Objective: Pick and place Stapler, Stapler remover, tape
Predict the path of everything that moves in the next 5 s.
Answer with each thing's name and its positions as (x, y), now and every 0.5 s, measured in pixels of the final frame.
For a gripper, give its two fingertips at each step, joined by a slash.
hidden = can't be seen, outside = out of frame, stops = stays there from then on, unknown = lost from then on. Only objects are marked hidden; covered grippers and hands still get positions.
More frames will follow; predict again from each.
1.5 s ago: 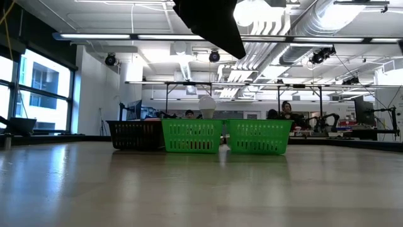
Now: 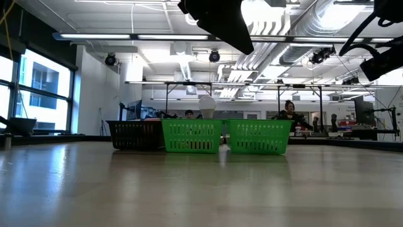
robot's left gripper: (239, 40)/(250, 50) (239, 39)/(250, 50) (237, 42)/(247, 53) (217, 35)/(222, 55) (180, 56)/(179, 73) (163, 47)/(168, 57) (163, 82)/(166, 90) (160, 100)/(161, 108) (164, 102)/(164, 108) stops
robot's right gripper: outside outside (395, 122)/(396, 128) (371, 108)/(385, 116) (337, 105)/(350, 111) (354, 88)/(368, 92) (364, 89)/(380, 91) outside outside outside outside

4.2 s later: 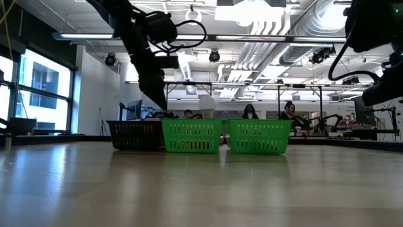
robot's left gripper: (164, 102)/(164, 108) (166, 103)/(166, 109) (165, 104)/(165, 109) (165, 104)/(165, 109) (164, 107)/(164, 113) (166, 109)/(166, 114) stops

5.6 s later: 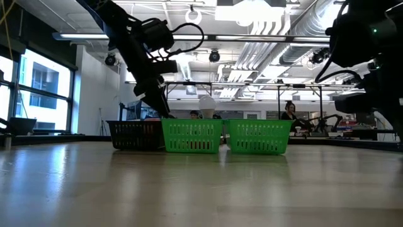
black stapler: hidden (392, 149) (390, 149) (389, 149) (376, 149) (332, 148) (320, 148) (321, 148) (322, 148) (316, 149) (307, 150)
robot's left gripper: (168, 111)/(166, 116) (167, 111)/(166, 116) (168, 111)/(166, 116) (168, 111)/(166, 116) (168, 111)/(166, 116) (167, 112)/(166, 116) (164, 117)/(162, 124) (164, 117)/(163, 124) (168, 118)/(165, 122) (165, 121)/(162, 127) (166, 122)/(163, 129)
robot's right gripper: outside (391, 152)/outside (389, 153)/(402, 152) (396, 153)/(400, 153) (399, 153)/(399, 153) (323, 142)/(323, 142) (310, 137)/(310, 137) (313, 137)/(313, 137) (324, 139)/(324, 139) (314, 135)/(320, 140) (301, 148)/(310, 156)

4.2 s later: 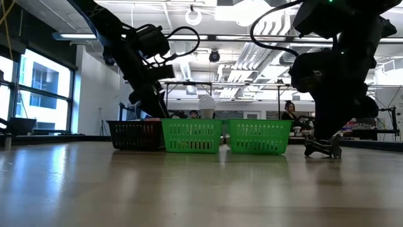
black plastic basket: (137, 135) (136, 135) (135, 135) (135, 135) (135, 135) (133, 136) (127, 134) stops
green plastic basket: (192, 136) (192, 136) (192, 136) (192, 136) (192, 136) (192, 136) (205, 136) (212, 136) stops
green plastic basket: (259, 136) (259, 136) (259, 136) (259, 136) (259, 136) (259, 136) (269, 136) (274, 136) stops
black stapler: (323, 148) (309, 149) (311, 150) (320, 151) (328, 152) (334, 150) (325, 117) (283, 88) hidden hidden hidden
robot's left gripper: (168, 118)/(165, 123) (165, 123)/(162, 129) (165, 122)/(163, 129) (165, 122)/(163, 129) (166, 121)/(165, 127) (170, 123)/(170, 122) (175, 122)/(171, 115) (183, 114)/(178, 105) (187, 108)/(183, 99) (192, 81)/(188, 70) (194, 17)/outside
robot's right gripper: (318, 138)/(320, 139) (305, 135)/(314, 142) (306, 146)/(313, 154) (325, 147)/(325, 155) (329, 157)/(322, 158) (333, 163)/(331, 163) (319, 132)/(317, 131) (268, 82)/(267, 81) (259, 100)/(260, 99) (255, 94)/(256, 93) (253, 73)/(252, 74)

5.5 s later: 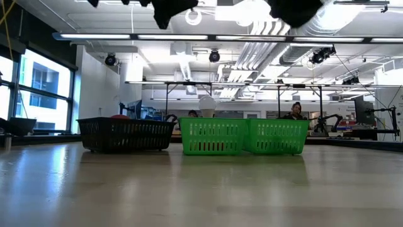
purple tape roll: hidden hidden hidden hidden hidden hidden hidden (1, 111) (105, 65) (150, 73) (141, 106)
robot's left gripper: (197, 3)/outside outside outside outside outside outside outside outside (124, 59)/(122, 60) (155, 78)/(155, 79) (143, 111)/(142, 112)
robot's right gripper: (284, 9)/(272, 24) outside outside outside outside outside outside outside outside (342, 28)/(312, 40) (343, 47)/(312, 55)

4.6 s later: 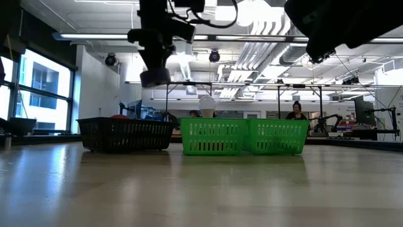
black plastic basket: (126, 134) (126, 134) (122, 134) (112, 134) stops
purple tape roll: (155, 78) (138, 113) (137, 117) (133, 120) stops
robot's left gripper: (157, 84)/(156, 84) (142, 119)/(141, 119) (142, 122)/(137, 125) (156, 83)/(152, 84) (161, 24)/(157, 18) outside (90, 28)/(82, 29) (87, 43)/(79, 41) (90, 41)/(83, 40) stops
robot's right gripper: (343, 38)/(313, 49) (342, 47)/(312, 55) (328, 48)/(302, 55) (322, 48)/(298, 54) (400, 12)/(351, 43) outside outside outside outside outside outside

